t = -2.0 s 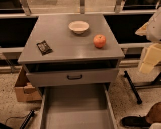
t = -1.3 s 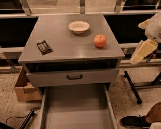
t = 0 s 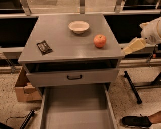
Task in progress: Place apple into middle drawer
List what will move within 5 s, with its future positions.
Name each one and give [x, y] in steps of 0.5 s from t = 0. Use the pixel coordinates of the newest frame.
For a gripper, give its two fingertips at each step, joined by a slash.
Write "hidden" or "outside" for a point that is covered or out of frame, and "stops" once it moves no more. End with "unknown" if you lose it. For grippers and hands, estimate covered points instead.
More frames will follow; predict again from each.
red apple: [100, 41] [100, 41] [100, 41] [100, 41] [100, 41] [100, 41] [98, 42] [98, 42] [97, 41] [94, 34] [94, 29]
robot gripper with yellow fingers: [122, 53]/[140, 25] [110, 44]/[129, 21] [101, 41]/[119, 21] [94, 42]/[111, 25] [89, 45]/[105, 29] [90, 45]/[103, 31] [90, 43]/[98, 34] [90, 43]/[97, 34] [90, 42]/[96, 34] [86, 36]/[92, 27] [85, 33]/[91, 20]

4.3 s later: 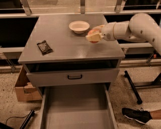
red apple: [94, 36] [94, 31] [98, 35] [109, 55] [109, 68] [102, 77] [94, 89] [86, 98] [81, 101] [76, 104] [72, 106]
robot gripper with yellow fingers: [86, 38]/[93, 29] [85, 34]/[91, 22] [87, 38]/[94, 24] [99, 59]/[106, 44] [99, 72]/[105, 57] [93, 82]/[99, 68] [86, 93]/[91, 80] [79, 102]/[84, 90] [74, 105]/[79, 94] [70, 108]/[74, 97] [67, 110]/[70, 100]

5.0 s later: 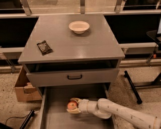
red apple: [72, 106] [72, 107] [72, 107] [72, 108] [72, 111] stops
robot gripper with yellow fingers: [67, 110]/[70, 100] [67, 111]/[70, 100] [66, 111]/[70, 101] [66, 113]/[71, 99] [66, 119]/[74, 95] [67, 119]/[73, 95] [73, 124]/[76, 99] [79, 128]/[81, 100] [83, 128]/[88, 93] [85, 128]/[91, 91] [88, 127]/[91, 88]

